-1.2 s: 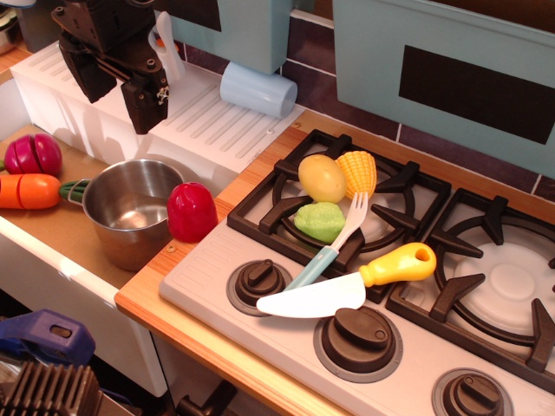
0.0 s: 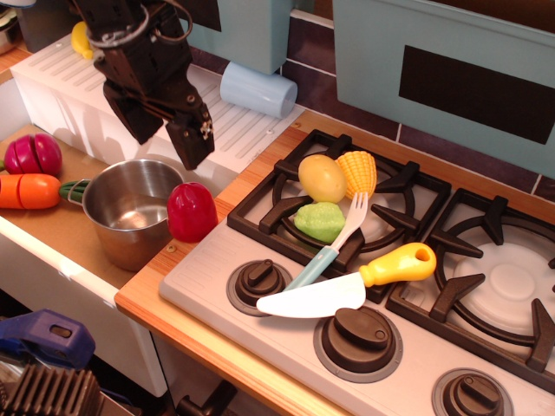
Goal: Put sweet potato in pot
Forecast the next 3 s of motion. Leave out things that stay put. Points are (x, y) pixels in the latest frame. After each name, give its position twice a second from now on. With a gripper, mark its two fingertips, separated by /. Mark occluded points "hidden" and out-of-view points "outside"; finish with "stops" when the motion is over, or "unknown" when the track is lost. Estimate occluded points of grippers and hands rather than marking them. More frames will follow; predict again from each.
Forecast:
red toy sweet potato: (192, 212) (191, 212) (191, 212) (190, 212) (172, 198) (150, 180) (127, 162)
black robot gripper: (148, 137)/(199, 163) (156, 158)/(207, 180) (164, 179)/(215, 198) (172, 200)/(224, 215) (157, 189)/(205, 207) (137, 171)/(180, 192) (117, 153)/(155, 178)

